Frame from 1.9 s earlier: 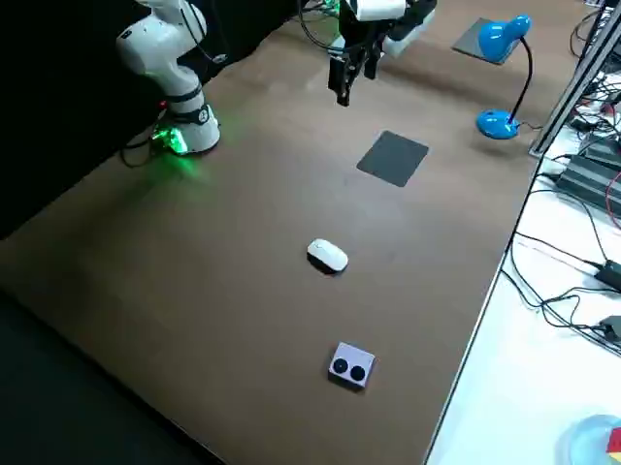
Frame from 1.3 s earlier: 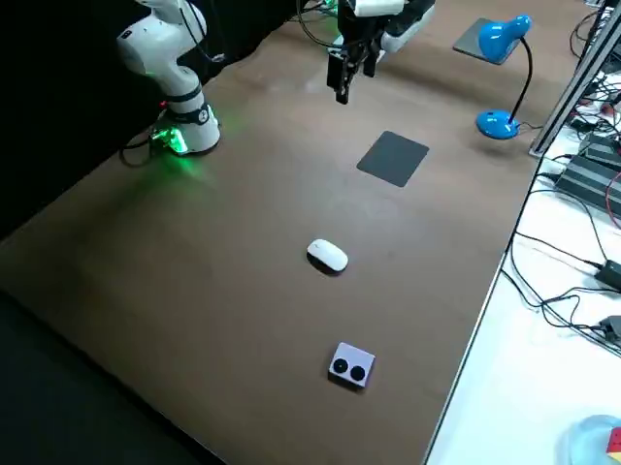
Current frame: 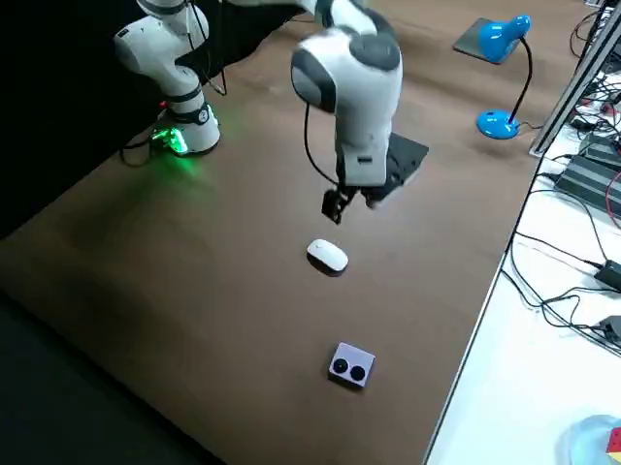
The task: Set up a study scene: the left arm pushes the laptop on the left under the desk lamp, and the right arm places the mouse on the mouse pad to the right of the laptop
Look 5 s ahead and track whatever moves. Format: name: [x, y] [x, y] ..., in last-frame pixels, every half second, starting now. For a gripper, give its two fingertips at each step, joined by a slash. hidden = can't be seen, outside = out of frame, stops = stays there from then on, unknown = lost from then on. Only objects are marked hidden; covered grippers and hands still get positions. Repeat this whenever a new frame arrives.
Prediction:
white computer mouse: [328, 255] [328, 255] [328, 255] [328, 255] [328, 255] [328, 255] [328, 255] [328, 255] [330, 253] [337, 247] [344, 240]
closed gray laptop: [488, 41] [488, 41] [488, 41] [488, 41] [487, 43] [487, 44] [484, 47] [476, 55] [469, 62] [462, 69] [455, 76]
left gripper: [334, 222]/[358, 195] [326, 254]/[346, 229] [321, 261]/[341, 237] [316, 266]/[336, 243] [318, 266]/[335, 246] [320, 266]/[334, 248] [321, 265]/[333, 250] [321, 265]/[333, 250] [323, 264]/[335, 248] [330, 257]/[342, 241] [337, 250]/[348, 234]
right gripper: outside outside outside [495, 16]/[519, 22] [493, 19]/[517, 26] [491, 22]/[514, 29] [488, 26]/[511, 33] [481, 33]/[504, 40] [475, 40]/[497, 47] [468, 46]/[490, 53] [461, 52]/[483, 59]

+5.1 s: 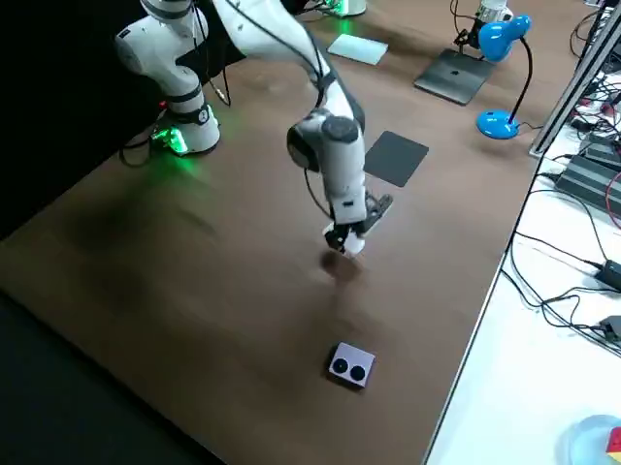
white computer mouse: [344, 239] [368, 196] [392, 152] stops
closed gray laptop: [454, 77] [448, 83] [441, 90] [434, 96] [430, 100] stops
left gripper: [338, 249]/[349, 233] [363, 205]/[373, 191] [388, 162]/[397, 148] [389, 159]/[397, 145] [388, 157]/[398, 143] [386, 158]/[397, 143] [393, 157]/[406, 138] [407, 154]/[423, 131] [404, 144]/[422, 117] [375, 124]/[394, 96] [357, 117]/[379, 89]
right gripper: [460, 52]/[482, 60] [453, 58]/[475, 65] [445, 64]/[468, 71] [439, 69]/[461, 76] [434, 73]/[457, 80] [433, 74]/[456, 81] [441, 63]/[464, 70] [457, 41]/[480, 48] [467, 28]/[490, 35] outside outside

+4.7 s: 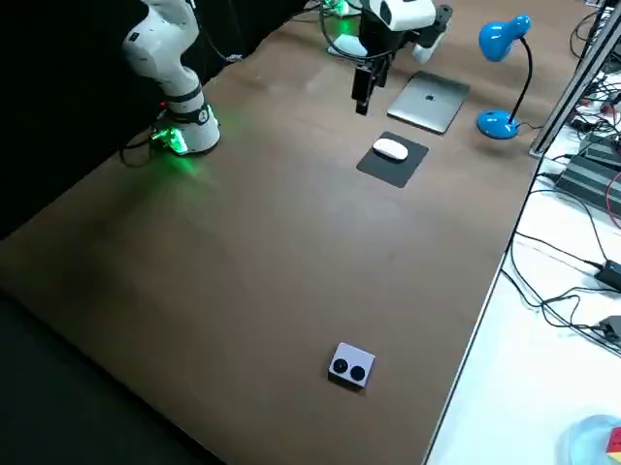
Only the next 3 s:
left gripper: [361, 114]/[381, 86] [353, 120]/[376, 92] [346, 124]/[372, 97] stops

